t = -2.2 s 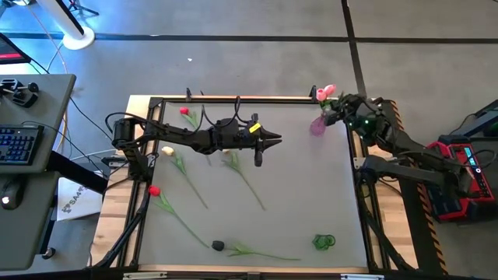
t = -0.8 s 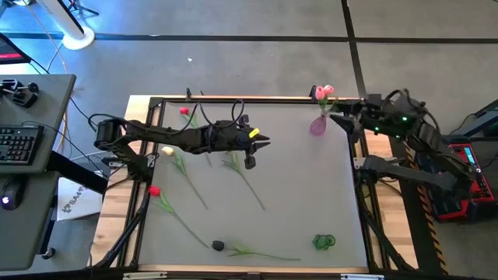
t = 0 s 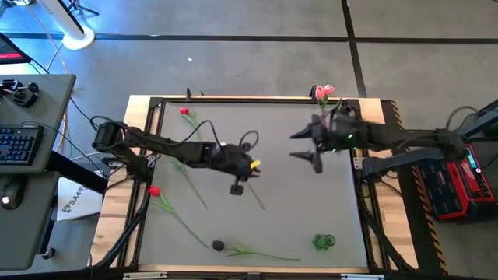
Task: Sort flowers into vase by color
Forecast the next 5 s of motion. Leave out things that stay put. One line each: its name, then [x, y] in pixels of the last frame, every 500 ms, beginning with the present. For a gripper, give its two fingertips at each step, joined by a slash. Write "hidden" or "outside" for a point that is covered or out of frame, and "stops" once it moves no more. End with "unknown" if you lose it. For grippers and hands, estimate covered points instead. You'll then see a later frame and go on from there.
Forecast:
black tulip: [252, 251] [252, 251] [252, 251] [252, 251] [252, 251] [252, 251] [241, 237] [263, 220] [275, 209] [279, 206] [282, 201]
robot's left gripper: [260, 173]/[259, 176] [256, 193]/[256, 196] [242, 236]/[241, 239] [236, 252]/[235, 255] [232, 248]/[231, 251] [232, 248]/[231, 249] [236, 229]/[236, 229] [253, 204]/[253, 204] [259, 190]/[259, 190] [263, 188]/[263, 188] [265, 190]/[265, 190]
robot's right gripper: [289, 155]/[289, 140] [277, 193]/[276, 178] [282, 209]/[282, 193] [287, 217]/[287, 200] [286, 213]/[286, 197] [286, 212]/[286, 196] [286, 214]/[286, 198] [275, 212]/[276, 197] [270, 204]/[272, 191] [270, 201]/[271, 189] [272, 198]/[272, 197]

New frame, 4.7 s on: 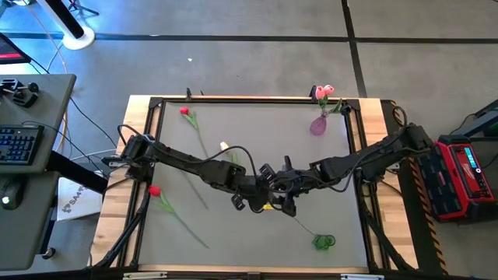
black tulip: [281, 205] [283, 198] [293, 161] [312, 127] [331, 107] [331, 103] [334, 106] [337, 119] [329, 133] [327, 141] [328, 148]
robot's left gripper: [265, 189]/[265, 189] [266, 190]/[265, 191] [265, 181]/[264, 185] [265, 187]/[265, 189] [267, 167]/[267, 169] [269, 161]/[269, 163] [269, 160]/[269, 162] [269, 161]/[269, 162] [270, 162]/[270, 164] [270, 167]/[270, 169] [270, 167]/[271, 169]
robot's right gripper: [271, 202]/[272, 192] [271, 194]/[272, 194] [272, 163]/[272, 163] [304, 119]/[304, 119] [327, 96]/[327, 96] [331, 86]/[331, 86] [329, 90]/[331, 89] [332, 92]/[342, 88] [328, 91]/[336, 86] [322, 106]/[325, 101] [325, 137]/[329, 134]

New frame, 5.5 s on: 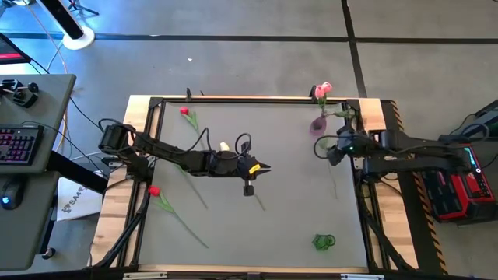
black tulip: [329, 154] [317, 164] [315, 166] [316, 165] [312, 143] [320, 120] [337, 103] [355, 87] [347, 83] [337, 84] [331, 96]
robot's right gripper: [328, 148]/[338, 142] [318, 166]/[324, 161] [313, 165]/[318, 161] [312, 162]/[313, 162] [307, 145]/[307, 144] [313, 122]/[313, 122] [340, 97]/[340, 97] [354, 82]/[354, 82] [343, 78]/[343, 78] [333, 82]/[333, 81] [331, 92]/[338, 89]

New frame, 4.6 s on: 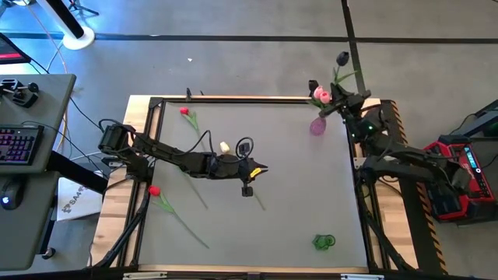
black tulip: [335, 84] [331, 100] stops
cream white tulip: [240, 173] [240, 173] [240, 173] [240, 173] [240, 173] [240, 173] [240, 173] [240, 173] [260, 167] [270, 167] [273, 171]
robot's left gripper: [267, 168]/[268, 170] [267, 167]/[267, 169] [255, 175]/[255, 176] [239, 179]/[239, 180] [240, 177]/[240, 178] [238, 172]/[237, 174] [238, 163]/[235, 170] [234, 164]/[233, 166] [250, 152]/[249, 152] [275, 164]/[275, 164] [276, 170]/[276, 170]
robot's right gripper: [332, 83]/[333, 82] [331, 95]/[339, 92] [326, 126]/[330, 122] [310, 154]/[312, 149] [304, 163]/[305, 158] [302, 170]/[303, 164] [302, 171]/[303, 164] [301, 170]/[303, 164] [295, 174]/[296, 168] [287, 179]/[287, 173] [277, 185]/[279, 179]

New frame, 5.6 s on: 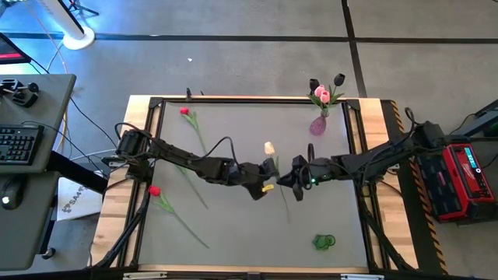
cream white tulip: [276, 177] [290, 166] [315, 187] [344, 217] [339, 230] [329, 234] [319, 234] stops
robot's left gripper: [278, 174]/[277, 174] [275, 180]/[275, 184] [274, 190]/[274, 194] [271, 197]/[272, 200] [271, 196]/[272, 200] [268, 202]/[269, 206] [251, 191]/[253, 194] [215, 170]/[218, 171] [206, 165]/[208, 167] [195, 161]/[198, 162] [191, 170]/[194, 170]
robot's right gripper: [277, 181]/[277, 181] [286, 170]/[286, 169] [309, 189]/[309, 189] [341, 220]/[341, 220] [335, 231]/[335, 231] [347, 238]/[342, 228] [349, 208]/[345, 195] [325, 181]/[325, 174] [316, 168]/[317, 161] [312, 154]/[315, 148] [312, 160]/[315, 154]

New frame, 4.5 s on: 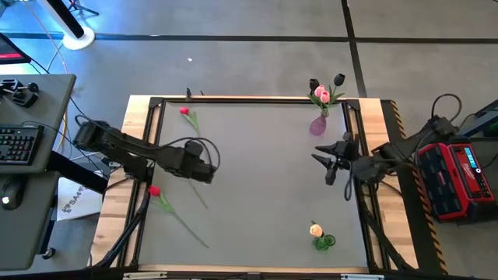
cream white tulip: [184, 173] [184, 173] [184, 173] [186, 171] [188, 167] [202, 156] [216, 144] [230, 133] [232, 130] [233, 119] [234, 107]
robot's left gripper: [195, 161]/[198, 162] [191, 170]/[194, 170] [183, 170]/[192, 170] [180, 172]/[188, 172] [187, 167]/[188, 167] [201, 160]/[201, 160] [224, 138]/[224, 138] [229, 143]/[229, 143] [241, 140]/[241, 140] [228, 135]/[228, 135] [260, 117]/[260, 117]
robot's right gripper: [312, 154]/[315, 148] [312, 160]/[315, 154] [312, 161]/[315, 156] [312, 162]/[315, 156] [319, 153]/[322, 146] [335, 124]/[337, 118] [330, 127]/[330, 119] [315, 131]/[316, 123] [336, 131]/[336, 123] [345, 134]/[343, 126] [337, 137]/[335, 129]

